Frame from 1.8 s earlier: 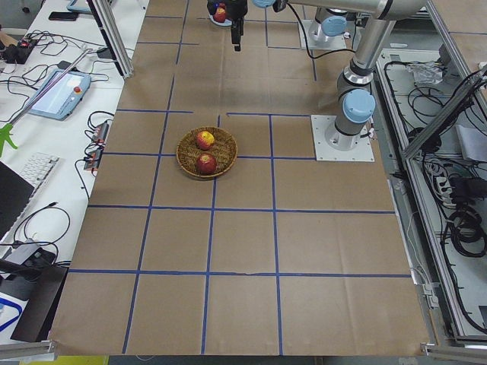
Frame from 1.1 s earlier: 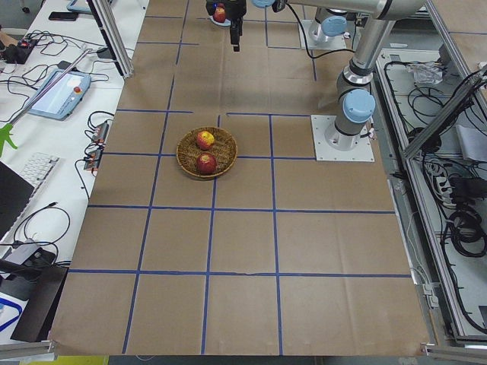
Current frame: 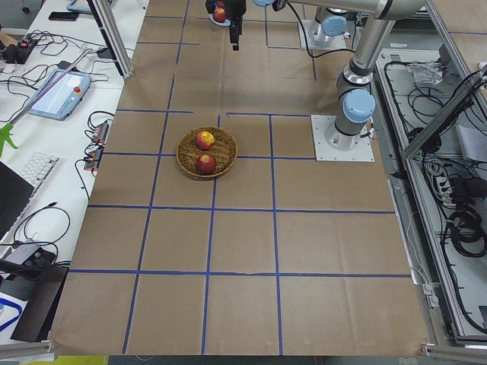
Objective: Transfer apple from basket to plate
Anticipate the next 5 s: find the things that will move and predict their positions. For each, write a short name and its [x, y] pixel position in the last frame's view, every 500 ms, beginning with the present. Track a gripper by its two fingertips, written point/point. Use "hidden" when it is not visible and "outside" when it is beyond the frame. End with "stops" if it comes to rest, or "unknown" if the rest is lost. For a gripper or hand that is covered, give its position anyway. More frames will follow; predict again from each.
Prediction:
red-yellow apple: [205, 140] [205, 140] [205, 140] [205, 140] [205, 140] [205, 140] [205, 140] [205, 129] [206, 112] [207, 95] [213, 81]
robot's left gripper: [236, 51]/[239, 36] [231, 47]/[234, 33] [226, 63]/[231, 48] [217, 96]/[225, 81] [206, 123]/[216, 109] [203, 139]/[213, 125] [202, 146]/[212, 132] [202, 150]/[211, 136] [200, 145]/[205, 137] [200, 112]/[205, 105] [217, 80]/[219, 74]

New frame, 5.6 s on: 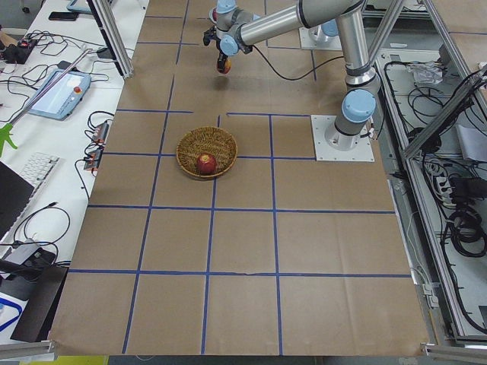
robot's left gripper: [222, 73]/[224, 67] [221, 75]/[224, 69] [218, 78]/[221, 73] [217, 77]/[220, 72] [217, 77]/[220, 72] [215, 69]/[220, 59] [218, 61]/[223, 50] [233, 64]/[237, 50] [242, 62]/[244, 48] stops
robot's right gripper: outside outside outside outside outside outside outside outside [229, 15]/[231, 5] [222, 49]/[225, 38] [217, 70]/[219, 58]

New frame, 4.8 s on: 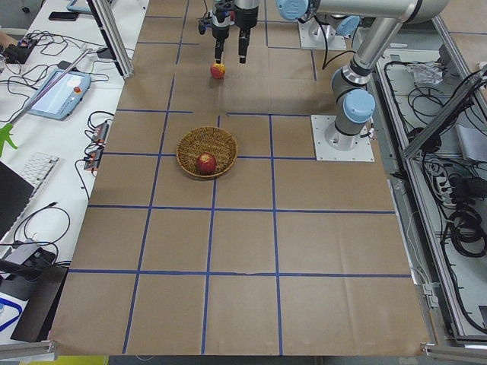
red-yellow apple: [218, 71] [218, 71] [217, 67] [215, 57] [214, 35] [214, 8] hidden hidden hidden hidden hidden
robot's right gripper: [219, 64]/[222, 52] [215, 75]/[217, 63] [216, 78]/[217, 67] [215, 73]/[216, 67] [212, 42]/[214, 36] [214, 6]/outside outside [222, 2]/outside [224, 6]/[224, 2] [225, 6]/outside outside

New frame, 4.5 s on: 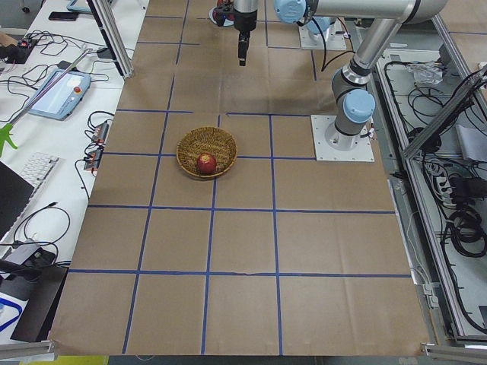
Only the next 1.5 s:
robot's right gripper: [224, 6]/outside outside outside outside

